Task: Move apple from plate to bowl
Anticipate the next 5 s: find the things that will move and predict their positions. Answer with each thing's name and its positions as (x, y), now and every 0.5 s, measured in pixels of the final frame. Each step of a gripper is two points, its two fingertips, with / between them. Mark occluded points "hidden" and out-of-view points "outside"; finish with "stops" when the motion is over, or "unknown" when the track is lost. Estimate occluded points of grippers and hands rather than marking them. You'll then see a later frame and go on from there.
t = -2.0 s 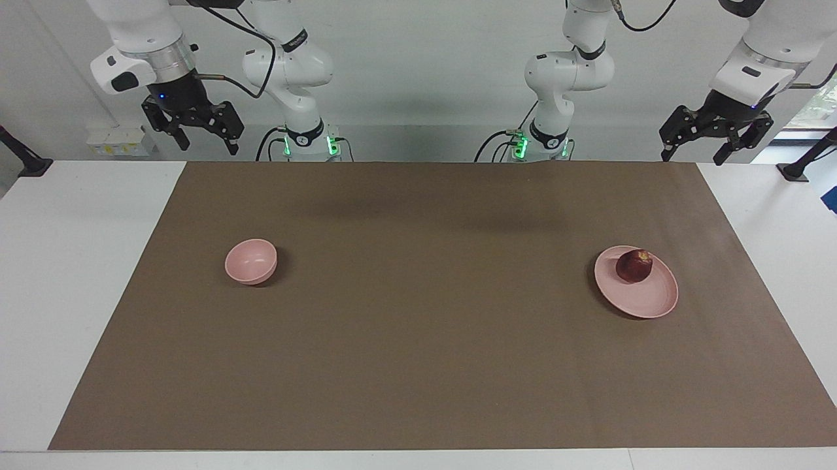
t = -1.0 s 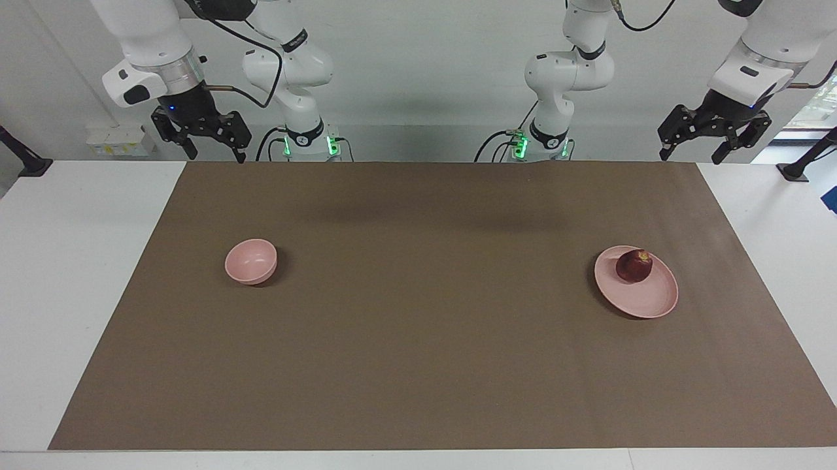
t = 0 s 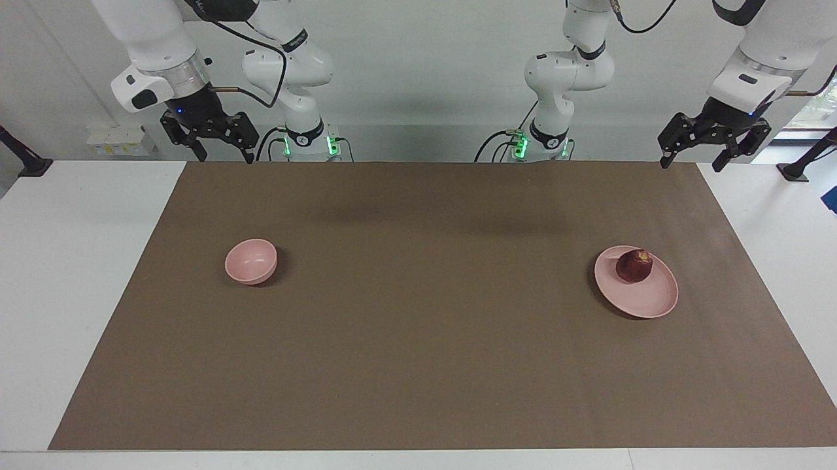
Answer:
dark red apple: (634, 265) (634, 265) (634, 265) (634, 265) (634, 265) (633, 265) (604, 261) (533, 256) (494, 245) (486, 236) (487, 228)
robot's left gripper: (652, 192)/(698, 195) (631, 231)/(673, 236) (629, 259)/(668, 264) (616, 267)/(651, 271) (619, 268)/(645, 271) (624, 268)/(651, 272) (591, 257)/(617, 264) (510, 254)/(537, 261) (475, 240)/(501, 248) (470, 231)/(494, 240) (474, 220)/(496, 231)
robot's right gripper: (243, 163)/(285, 163) (331, 186)/(361, 194) (372, 194)/(391, 211) (397, 200)/(407, 222) (414, 210)/(419, 237) (443, 212)/(442, 242) (464, 213)/(460, 245) (485, 214)/(481, 244) stops

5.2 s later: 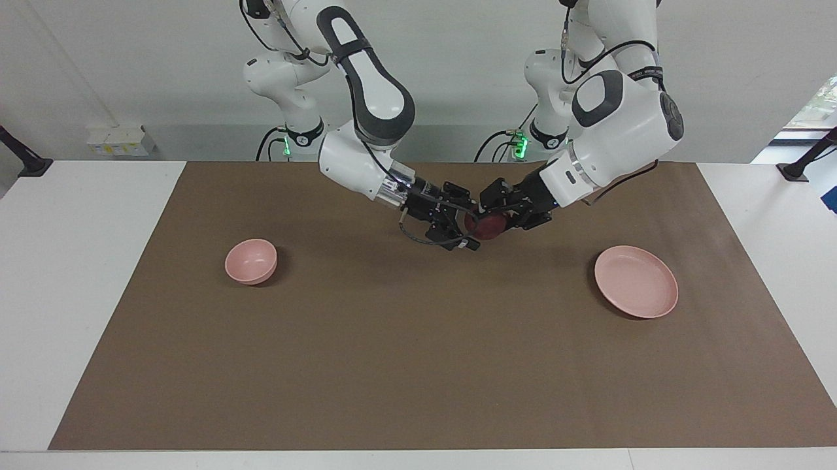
dark red apple: (488, 225) (484, 223) (486, 221) (487, 221) (486, 221) (480, 223) (461, 233) (428, 250) (376, 250) (297, 227) (244, 226)
robot's left gripper: (474, 218)/(496, 229) (472, 216)/(493, 228) (472, 213)/(494, 225) (473, 213)/(495, 226) (472, 214)/(494, 226) (462, 207)/(494, 226) (469, 212)/(502, 229) (523, 238)/(564, 246) (587, 251)/(632, 257) (611, 250)/(656, 254) (651, 215)/(699, 217)
robot's right gripper: (484, 215)/(479, 245) (484, 215)/(479, 245) (485, 213)/(480, 242) (489, 217)/(485, 238) (488, 217)/(485, 238) (481, 223)/(476, 244) (476, 227)/(473, 246) (438, 250)/(437, 267) (382, 268)/(386, 281) (277, 238)/(293, 246) (229, 239)/(248, 247)

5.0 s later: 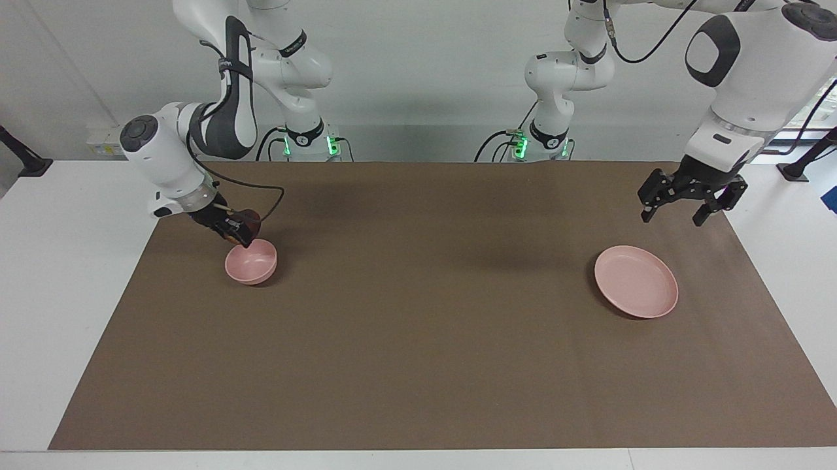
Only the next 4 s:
dark red apple: (245, 225) (241, 249) (246, 258) stops
robot's left gripper: (648, 217)/(697, 220) (663, 175)/(715, 177) (654, 167)/(706, 170) stops
robot's right gripper: (229, 238)/(248, 246) (225, 259)/(245, 267) (226, 260)/(248, 269) (221, 252)/(252, 263) (196, 170)/(238, 180) (176, 129)/(221, 138) (175, 141)/(220, 147) stops

